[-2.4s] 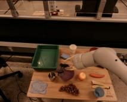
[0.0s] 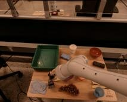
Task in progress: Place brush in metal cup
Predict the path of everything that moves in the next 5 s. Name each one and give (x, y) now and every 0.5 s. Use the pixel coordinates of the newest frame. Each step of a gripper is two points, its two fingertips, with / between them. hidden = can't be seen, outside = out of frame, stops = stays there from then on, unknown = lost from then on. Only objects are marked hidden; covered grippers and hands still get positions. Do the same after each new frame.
robot's right gripper: (52, 76)/(52, 74) (52, 77)/(52, 76) (51, 75)/(51, 74) (49, 74)/(48, 72) (47, 71)/(46, 70) (45, 68)/(44, 67) (44, 66)/(43, 65) (44, 63)/(43, 62) (44, 60)/(43, 59) (44, 58)/(43, 57) (45, 57)/(44, 56)

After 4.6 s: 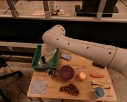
robot's right gripper: (44, 58)/(43, 57) (45, 57)/(44, 56) (47, 58)/(46, 57) (48, 59)/(47, 58) (49, 61)/(49, 60) (50, 62)/(49, 61) (49, 63)/(49, 62) (50, 63)/(49, 62) (51, 63)/(51, 62) (52, 64)/(52, 62) (52, 64)/(52, 63)

